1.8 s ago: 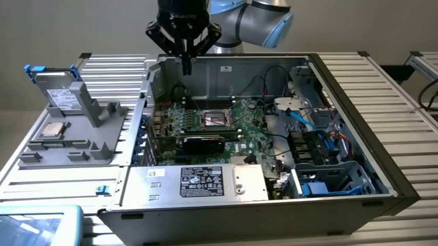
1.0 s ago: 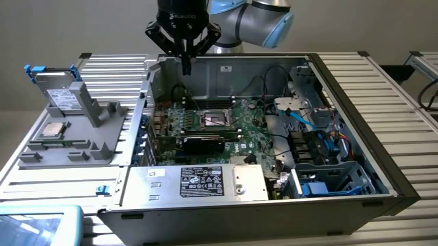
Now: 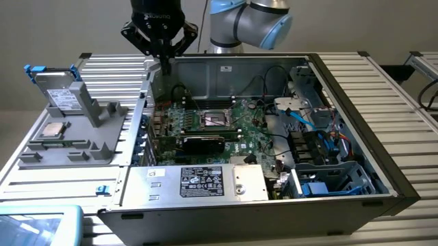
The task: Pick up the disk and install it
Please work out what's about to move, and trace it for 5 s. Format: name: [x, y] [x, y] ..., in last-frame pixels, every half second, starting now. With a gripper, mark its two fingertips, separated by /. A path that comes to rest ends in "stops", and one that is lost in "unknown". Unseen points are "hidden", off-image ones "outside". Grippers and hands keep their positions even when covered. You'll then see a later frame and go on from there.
gripper: [169, 74]/[169, 74] [158, 74]/[158, 74] [146, 75]/[146, 75] [135, 75]/[135, 75] [126, 74]/[126, 74] [120, 74]/[119, 74] [117, 73]/[116, 73] [110, 72]/[110, 72] [100, 72]/[99, 72] [89, 72]/[88, 72] [78, 72]/[77, 72]

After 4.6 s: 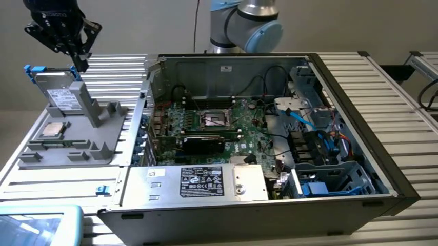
gripper: [87, 72]/[86, 72] [76, 72]/[75, 72] [64, 73]/[64, 73] [54, 73]/[53, 73] [50, 70]/[50, 70] [50, 65]/[49, 65] [49, 60]/[49, 60] [48, 55]/[48, 55] [46, 52]/[45, 52] [40, 52]/[39, 52] [35, 52]/[34, 52]

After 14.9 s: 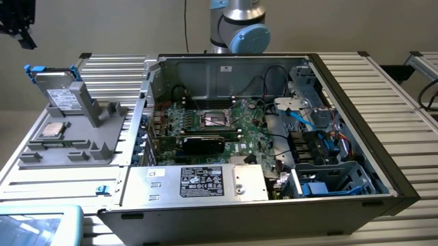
gripper: [33, 52]/[33, 52] [33, 52]/[33, 52] [33, 52]/[33, 52] [33, 52]/[33, 52] [34, 52]/[33, 52] [34, 52]/[33, 52] [35, 51]/[32, 53] [37, 49]/[30, 56] [39, 48]/[29, 60] [39, 52]/[28, 63] [40, 55]/[30, 66]

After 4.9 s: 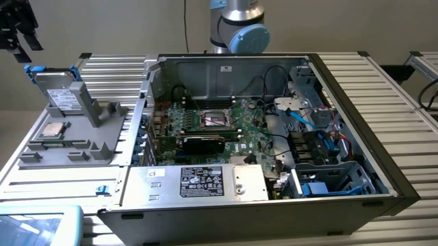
gripper: [40, 54]/[29, 66] [41, 58]/[31, 69] [43, 61]/[33, 72] [45, 64]/[35, 76] [47, 67]/[37, 79] [48, 71]/[39, 82] [50, 74]/[40, 86] [51, 77]/[42, 89] [53, 80]/[44, 92] stops

